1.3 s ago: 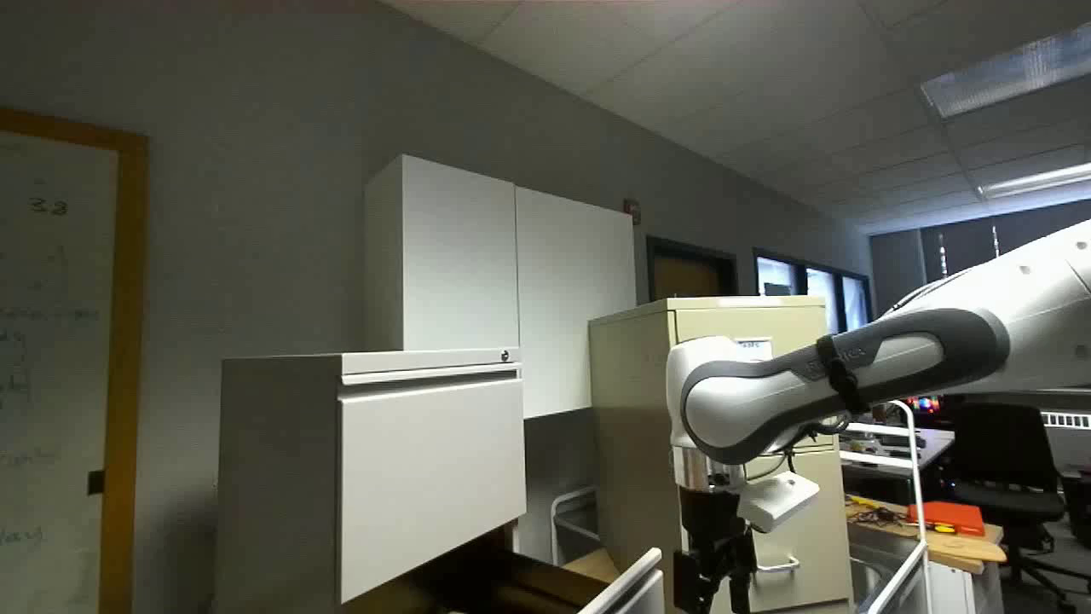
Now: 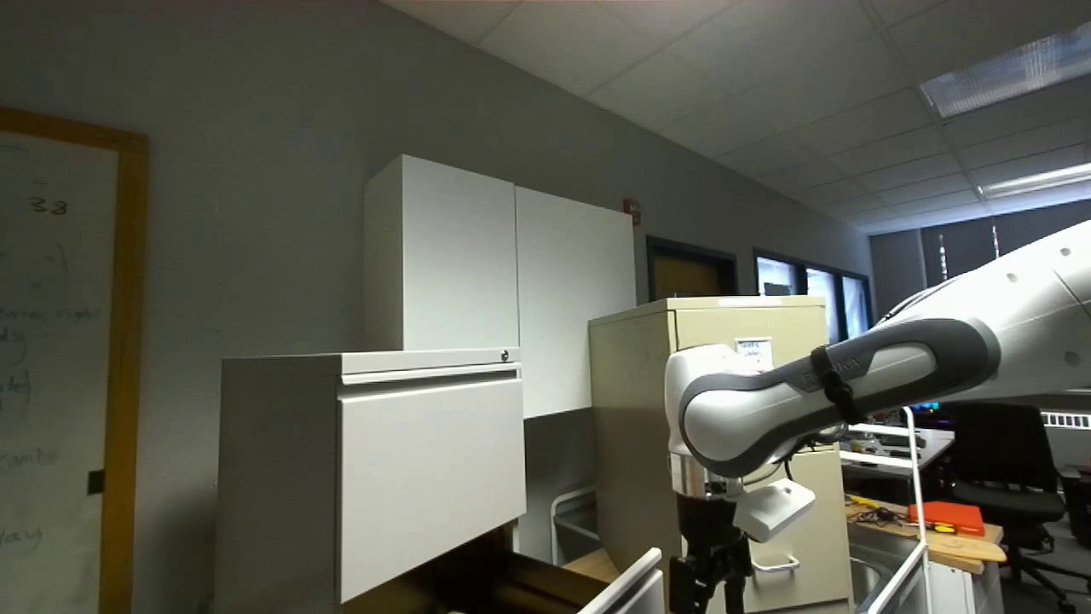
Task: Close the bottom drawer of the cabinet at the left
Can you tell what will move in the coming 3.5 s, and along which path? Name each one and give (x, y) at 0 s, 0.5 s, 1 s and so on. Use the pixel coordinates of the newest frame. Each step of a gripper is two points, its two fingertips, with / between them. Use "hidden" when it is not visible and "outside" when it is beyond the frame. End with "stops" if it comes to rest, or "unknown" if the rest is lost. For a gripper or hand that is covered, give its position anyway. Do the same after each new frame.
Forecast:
light gray drawer: (528, 597) (528, 597) (528, 597) (522, 597) (512, 597) (500, 597) (485, 596) (477, 595)
black robot gripper: (692, 612)/(735, 612) (669, 612)/(684, 612) (646, 612)/(653, 612) (618, 607)/(625, 605) (585, 595)/(592, 591) (552, 583)/(559, 578) (519, 572)/(526, 567) (501, 566)/(508, 561)

